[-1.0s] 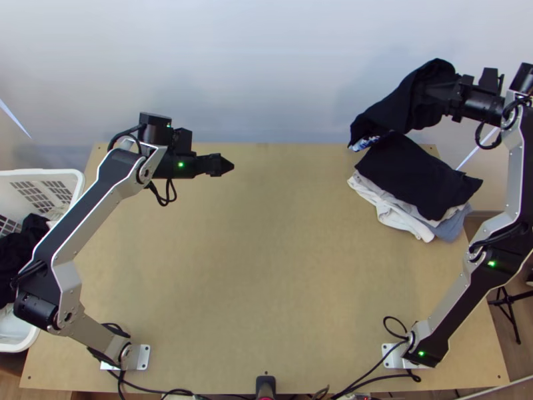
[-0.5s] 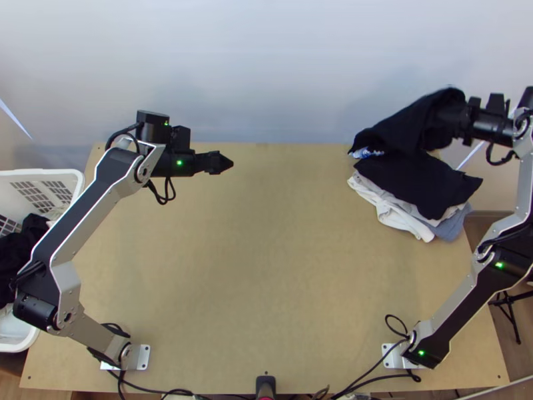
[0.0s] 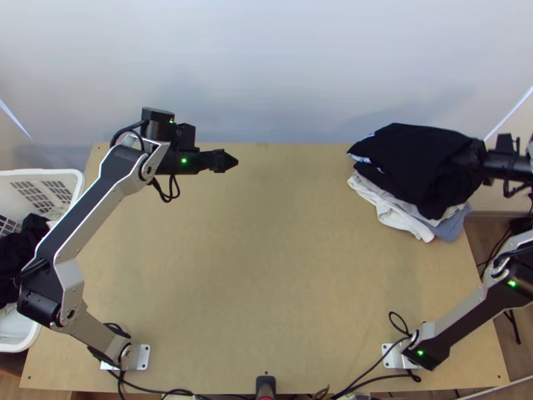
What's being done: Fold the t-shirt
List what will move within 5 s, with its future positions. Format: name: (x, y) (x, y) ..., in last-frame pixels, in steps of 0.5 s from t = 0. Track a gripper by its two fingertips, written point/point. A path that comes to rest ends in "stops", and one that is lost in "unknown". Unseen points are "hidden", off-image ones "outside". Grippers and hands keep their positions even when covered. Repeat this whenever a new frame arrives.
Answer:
black t-shirt with blue print: (415, 158) (418, 162) (421, 166) (423, 168) stops
robot's left gripper: (217, 164)/(239, 163) (220, 166)/(242, 165) (217, 169)/(239, 168) (209, 162)/(231, 161) (201, 155)/(223, 152) (202, 156)/(224, 152) (202, 155)/(224, 152) (199, 154)/(221, 150) (199, 156)/(221, 152) (196, 152)/(218, 148) (140, 123)/(166, 115)
robot's right gripper: (441, 159)/(441, 160) (466, 171)/(479, 186) (510, 156)/outside (412, 150)/(445, 156) (419, 162)/(447, 172) (417, 172)/(444, 182) (429, 139)/(460, 147) (396, 134)/(426, 137) (382, 149)/(411, 150) (428, 128)/(462, 134) (438, 165)/(469, 173)

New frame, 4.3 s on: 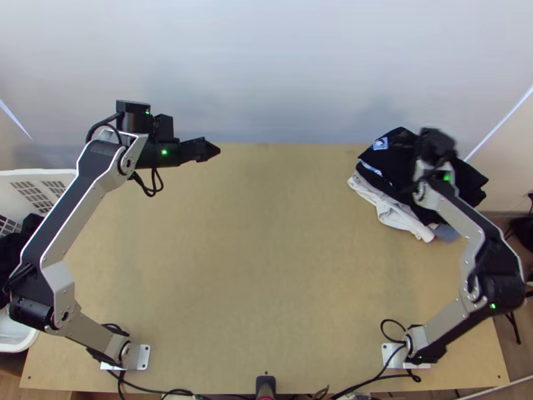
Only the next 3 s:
robot's left gripper: (199, 155)/(221, 151) (176, 139)/(199, 134) (75, 110)/(107, 99) outside/(36, 134) outside/(45, 211) (60, 234)/(97, 225) (86, 245)/(117, 237)
robot's right gripper: (404, 129)/(436, 133) (439, 155)/(471, 163) (472, 130)/(508, 140) outside (465, 214)/(525, 215) (392, 234)/(430, 227) (382, 241)/(415, 237)

